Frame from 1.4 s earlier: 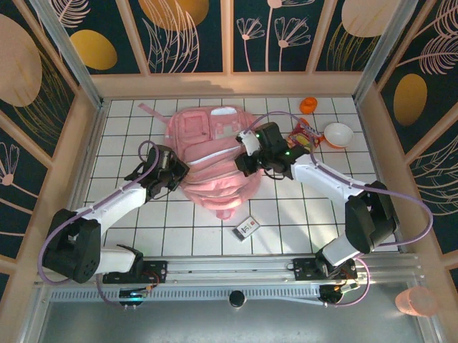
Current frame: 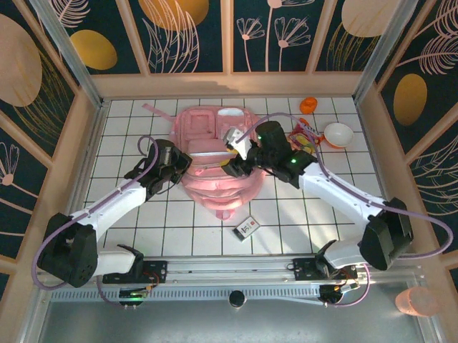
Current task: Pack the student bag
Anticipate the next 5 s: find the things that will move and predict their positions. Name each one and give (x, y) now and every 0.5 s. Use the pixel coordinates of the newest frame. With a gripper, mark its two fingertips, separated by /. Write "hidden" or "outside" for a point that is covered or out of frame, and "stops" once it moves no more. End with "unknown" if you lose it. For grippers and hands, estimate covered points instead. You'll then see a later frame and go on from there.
pink backpack: (218, 157) (218, 157) (218, 157) (219, 157) (220, 157) (221, 156) (222, 155) (224, 157) (226, 159) (227, 161) (227, 164)
robot's left gripper: (189, 160)/(189, 160) (189, 159)/(189, 159) (192, 162)/(199, 156) (194, 159)/(204, 154) (193, 160)/(204, 160) (197, 164)/(205, 165) (196, 163)/(196, 163) (168, 156)/(168, 156) (180, 154)/(192, 161) (192, 163)/(199, 169) (189, 162)/(189, 162)
robot's right gripper: (221, 164)/(227, 151) (224, 164)/(225, 160) (223, 158)/(223, 157) (221, 152)/(221, 151) (221, 151)/(222, 151) (221, 152)/(221, 152) (225, 149)/(225, 149) (232, 145)/(232, 145) stops

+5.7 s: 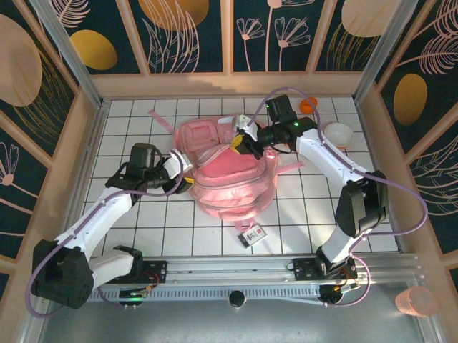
robot's left gripper: (184, 167)/(192, 180) (194, 165)/(199, 175) (191, 165)/(191, 165) (182, 146)/(190, 155) (199, 137)/(209, 156) (206, 140)/(206, 141) (200, 138)/(201, 138) stops
robot's right gripper: (231, 148)/(231, 147) (231, 150)/(231, 149) (231, 148)/(231, 148) (233, 144)/(233, 144) (225, 144)/(225, 144) (228, 151)/(229, 143) (243, 208)/(244, 191) (249, 249)/(242, 231) (254, 244)/(246, 226) (257, 245)/(249, 229) (255, 242)/(250, 229)

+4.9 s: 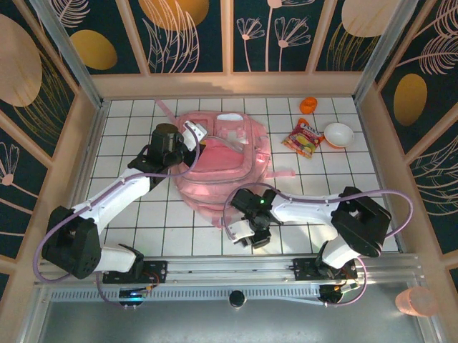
small black and white box: (252, 236) hidden hidden (223, 149) (221, 148) (226, 155) (226, 156) stops
robot's left gripper: (202, 140)/(202, 141) (203, 141)/(204, 142) (208, 145)/(209, 145) (207, 144)/(207, 145) (207, 144)/(208, 144) (210, 151)/(211, 152) (210, 151)/(211, 153) (211, 151)/(212, 153) (211, 145)/(215, 151) (182, 150)/(192, 163) (189, 164)/(193, 178)
robot's right gripper: (255, 243)/(249, 230) (248, 226)/(245, 214) (235, 171)/(236, 157) (228, 159)/(230, 143) (228, 156)/(231, 138) (230, 145)/(238, 127) (223, 141)/(225, 136) (222, 147)/(225, 134) (222, 145)/(222, 145) (227, 144)/(227, 144) (227, 147)/(227, 146)

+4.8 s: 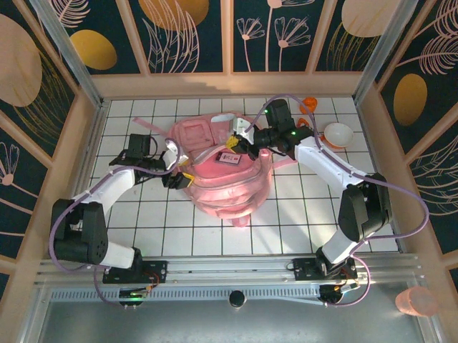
pink backpack: (222, 164) (223, 164) (222, 163) (222, 163) (221, 163) (221, 163) (222, 163) (222, 162) (225, 163) (229, 166) (230, 167)
robot's left gripper: (187, 163)/(193, 178) (193, 168)/(194, 175) (192, 170)/(192, 170) (191, 170)/(191, 170) (191, 171)/(191, 171) (192, 171)/(192, 171) (196, 174)/(196, 174) (200, 176)/(200, 176) (210, 179)/(212, 186) (206, 167)/(209, 187) (215, 179)/(215, 183)
robot's right gripper: (227, 146)/(227, 146) (227, 146)/(227, 146) (227, 146)/(227, 146) (227, 166)/(229, 158) (212, 179)/(215, 165) (210, 181)/(211, 168) (210, 169)/(210, 168) (213, 171)/(213, 170) (215, 176)/(215, 175) (227, 182)/(227, 181) (228, 182)/(228, 181)

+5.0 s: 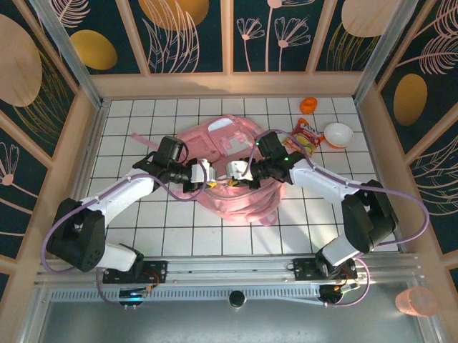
pink backpack: (230, 167) (231, 167) (231, 167) (231, 167) (230, 167) (230, 167) (229, 167) (226, 167) (224, 167) (222, 166) (217, 166)
robot's left gripper: (215, 180)/(215, 182) (217, 178)/(217, 178) (218, 177)/(218, 177) (218, 177)/(218, 177) (219, 177)/(219, 177) (218, 177)/(218, 177) (217, 177)/(217, 177) (198, 167)/(202, 177) (213, 167)/(215, 182) (210, 177)/(210, 177) (202, 167)/(206, 179)
robot's right gripper: (228, 182)/(228, 181) (240, 171)/(245, 163) (231, 187)/(240, 185) (232, 186)/(236, 185) (237, 183)/(238, 183) (245, 183)/(246, 183) (244, 180)/(245, 180) (237, 186)/(237, 186) (225, 187)/(225, 187) (238, 181)/(238, 181) (231, 184)/(231, 184)

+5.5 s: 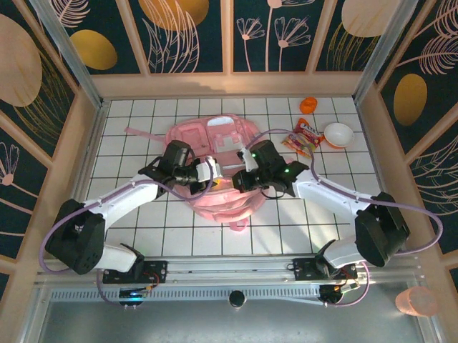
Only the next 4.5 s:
robot's left gripper: (218, 178)/(218, 178) (208, 172)/(210, 182) (229, 175)/(230, 184) (230, 178)/(230, 179) (229, 179)/(229, 181) (207, 153)/(218, 168) (194, 177)/(206, 186) (187, 144)/(206, 154) (121, 139)/(150, 138) (120, 167)/(147, 161)
robot's right gripper: (233, 183)/(233, 183) (242, 179)/(242, 179) (240, 181)/(240, 181) (250, 175)/(250, 175) (249, 171)/(249, 171) (254, 148)/(259, 148) (241, 190)/(244, 191) (245, 158)/(255, 161) (309, 146)/(333, 151) (304, 162)/(328, 163)

